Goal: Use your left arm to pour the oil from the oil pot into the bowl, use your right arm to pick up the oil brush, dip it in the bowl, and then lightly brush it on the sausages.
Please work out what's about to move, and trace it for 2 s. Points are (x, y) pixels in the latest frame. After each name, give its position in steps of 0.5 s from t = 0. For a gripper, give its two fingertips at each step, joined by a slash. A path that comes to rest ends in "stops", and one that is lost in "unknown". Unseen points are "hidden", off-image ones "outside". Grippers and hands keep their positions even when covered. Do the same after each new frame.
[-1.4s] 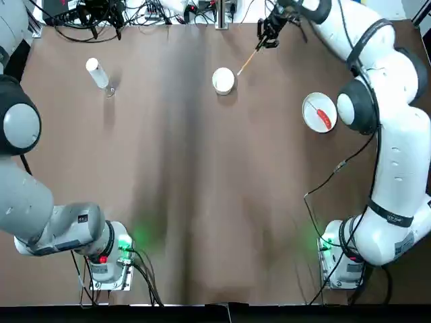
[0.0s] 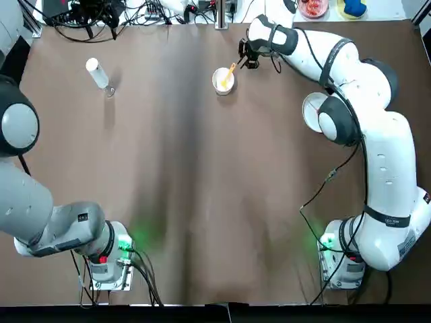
left gripper: (92, 38)/(115, 40) (92, 38)/(115, 40) (87, 36)/(112, 38) (81, 33)/(107, 34) (77, 33)/(103, 33)
right gripper: (237, 64)/(240, 69) (244, 56)/(255, 71) (266, 42)/(281, 57) (294, 30)/(313, 41) (312, 24)/(334, 28)

